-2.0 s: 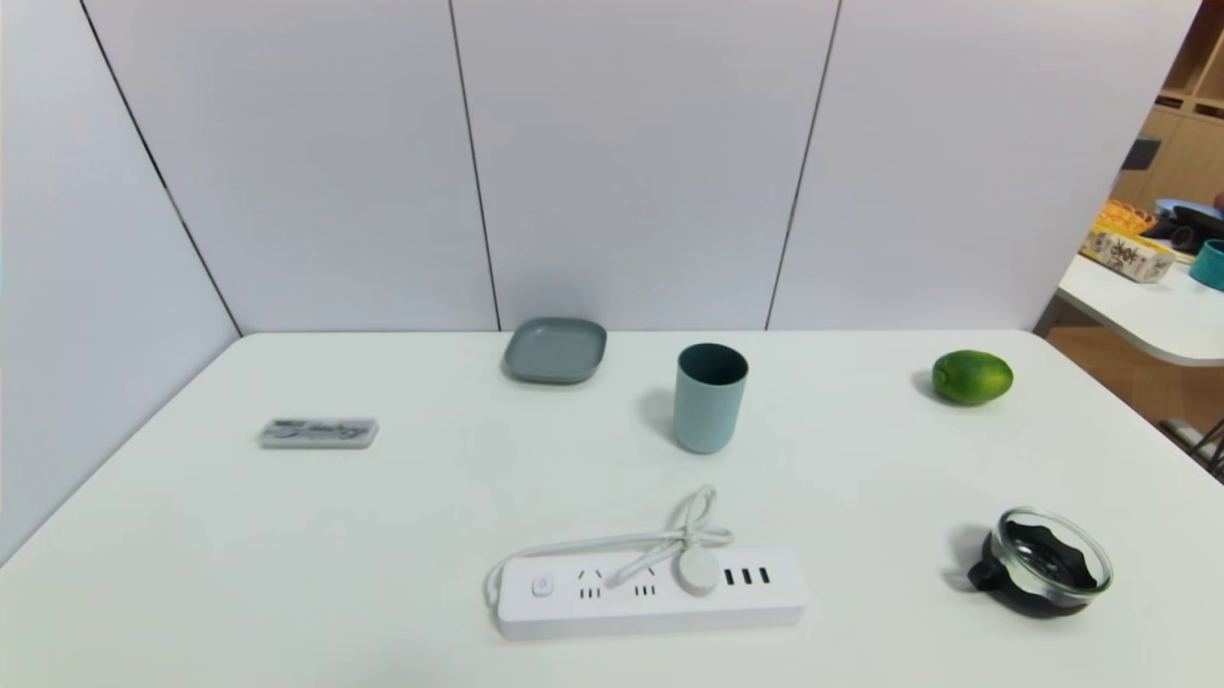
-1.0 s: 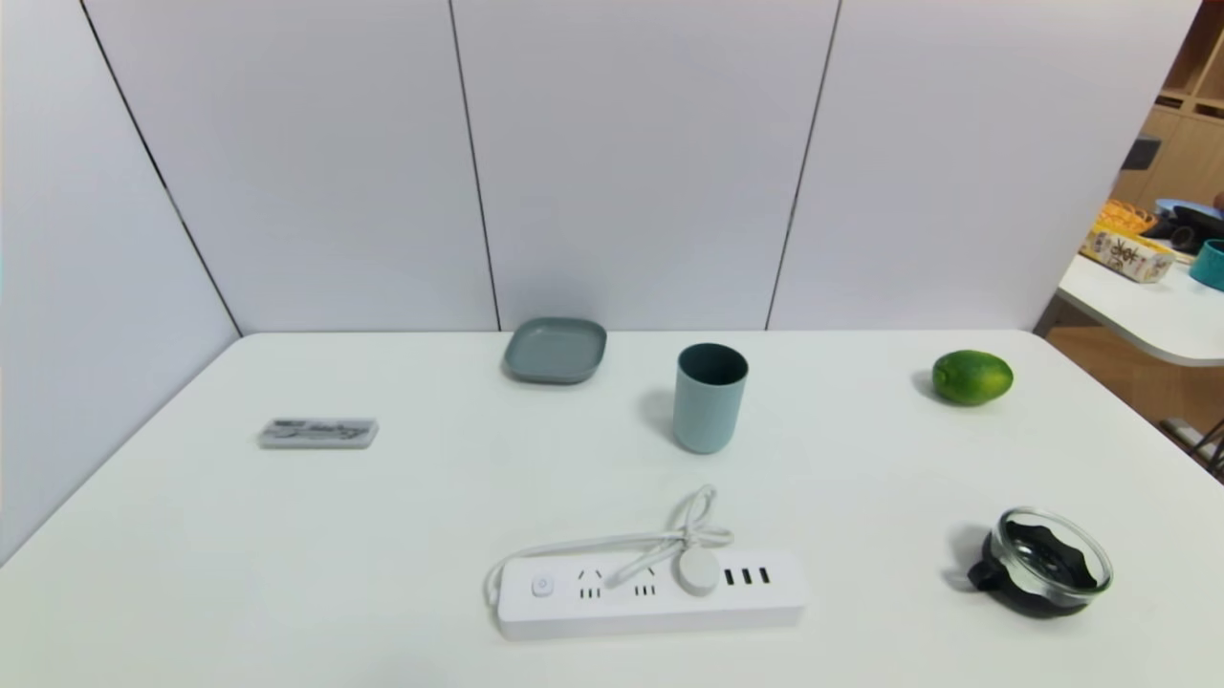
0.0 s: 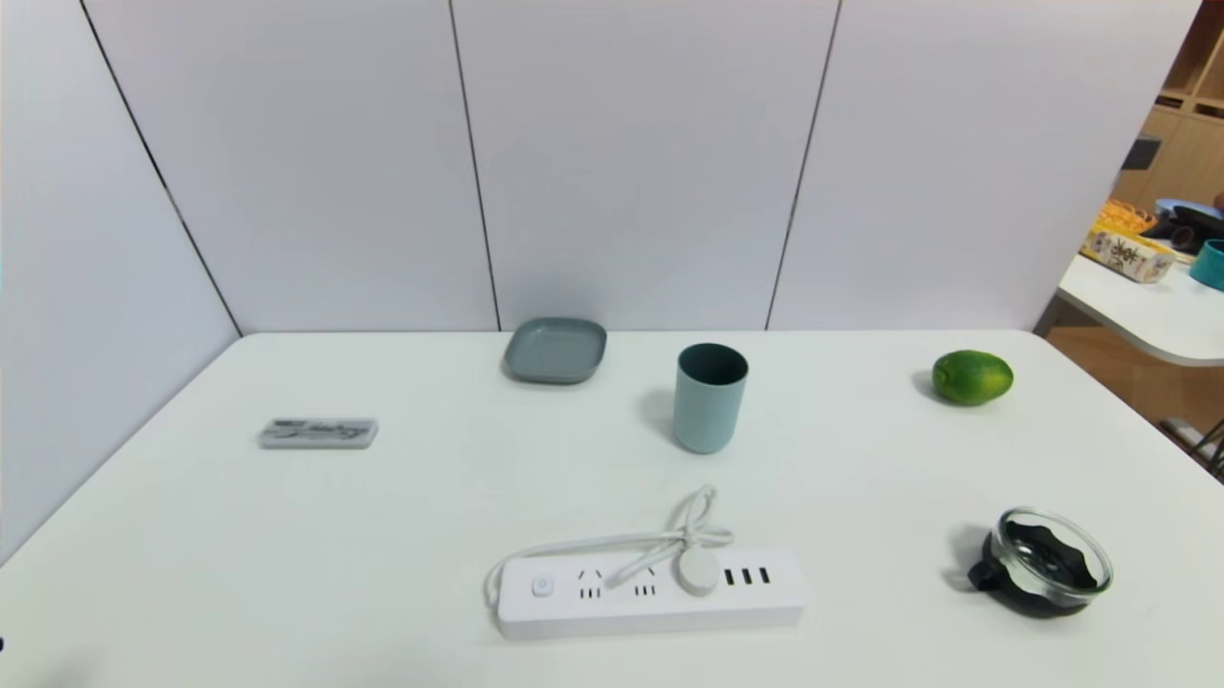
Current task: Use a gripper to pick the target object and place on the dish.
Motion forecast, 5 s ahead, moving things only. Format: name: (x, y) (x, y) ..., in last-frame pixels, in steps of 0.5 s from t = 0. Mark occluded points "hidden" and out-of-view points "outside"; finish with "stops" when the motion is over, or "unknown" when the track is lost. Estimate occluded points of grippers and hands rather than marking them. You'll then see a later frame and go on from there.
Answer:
robot's left gripper: outside (136, 594) (383, 519) (549, 511) (590, 545) (615, 557) (628, 567) (641, 579) (657, 579) stops

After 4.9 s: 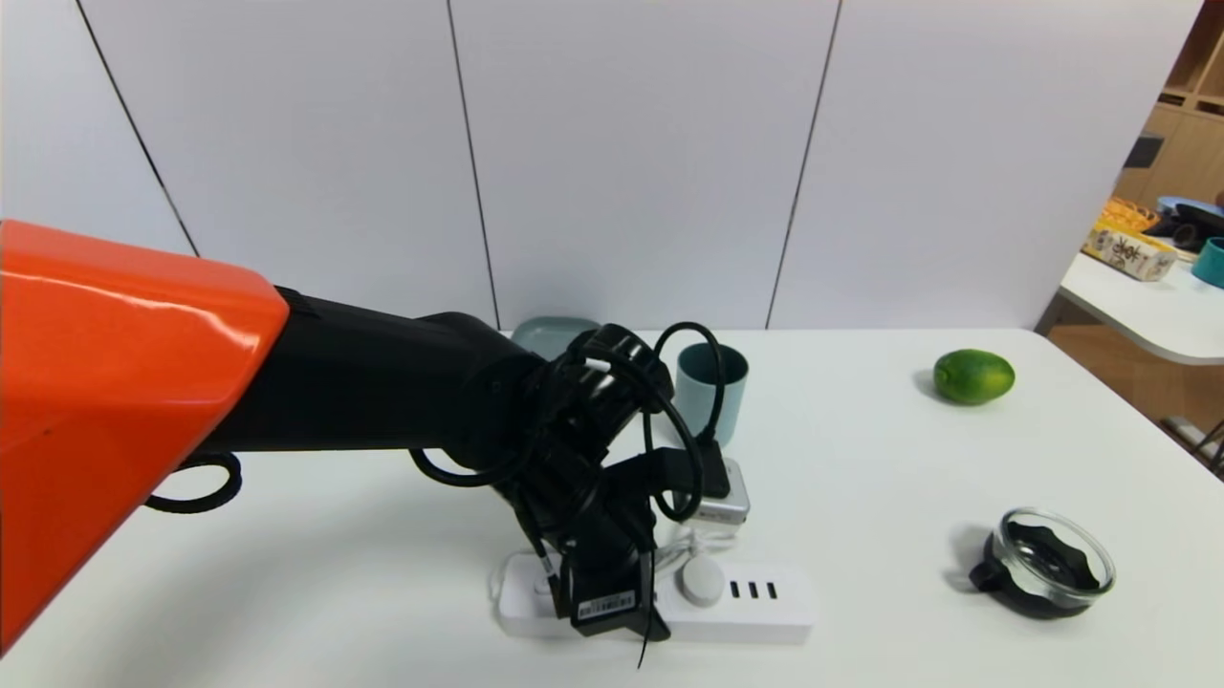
white power strip: (654, 592) (595, 526) (539, 455) (512, 354) (522, 328) (542, 320) (544, 317) (547, 324) (548, 331) stops
robot's left gripper: (657, 588) (618, 537) (539, 441) (509, 342) (524, 320) (534, 319) (539, 317) (541, 324) (543, 330) (543, 332) (538, 311)

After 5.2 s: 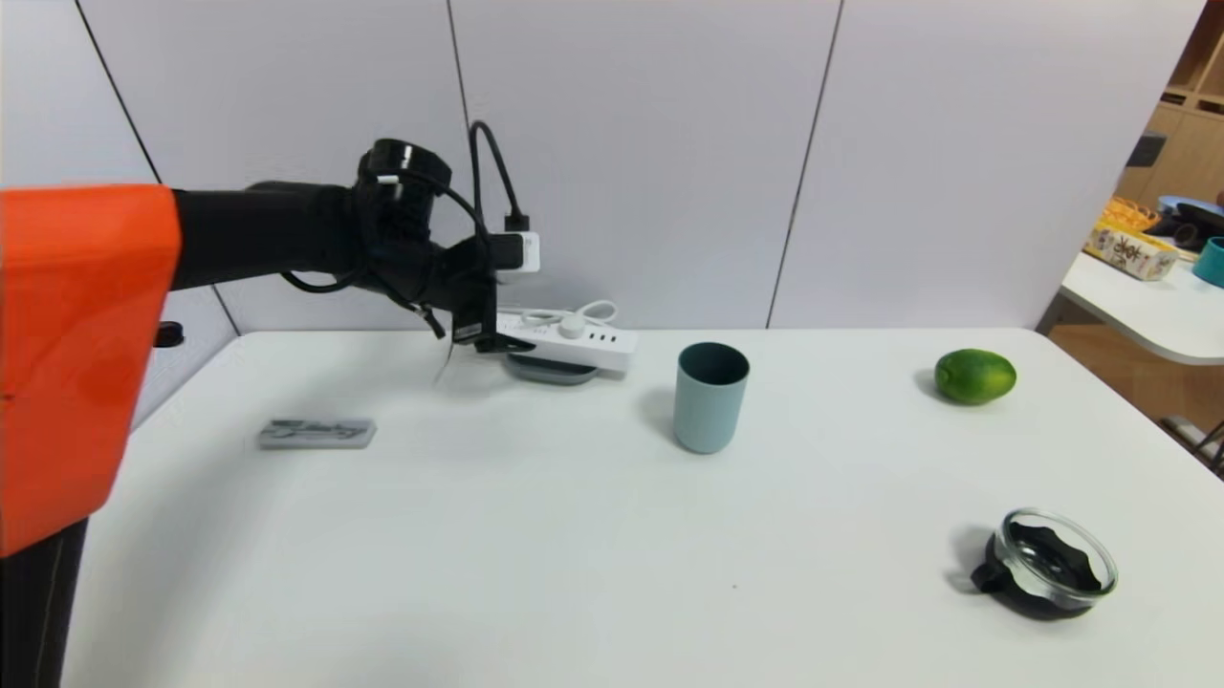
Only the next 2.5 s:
robot's left gripper: (525, 302) (421, 329) (235, 513) (30, 656) outside outside

